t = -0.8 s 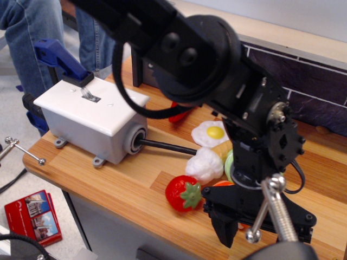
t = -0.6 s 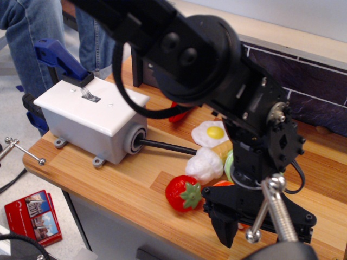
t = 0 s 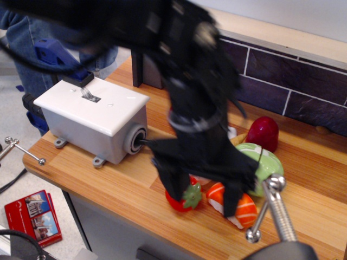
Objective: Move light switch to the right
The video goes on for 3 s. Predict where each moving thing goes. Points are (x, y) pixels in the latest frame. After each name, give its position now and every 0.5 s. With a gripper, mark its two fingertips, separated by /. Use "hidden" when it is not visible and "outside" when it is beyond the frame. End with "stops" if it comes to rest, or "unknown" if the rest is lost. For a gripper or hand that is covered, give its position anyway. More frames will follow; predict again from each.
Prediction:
black robot gripper: (177, 201)/(229, 217) (104, 142)/(147, 155) (88, 121)/(126, 133) (81, 113)/(117, 125) (58, 94)/(91, 104) (54, 91)/(88, 100) (71, 99)/(107, 109)

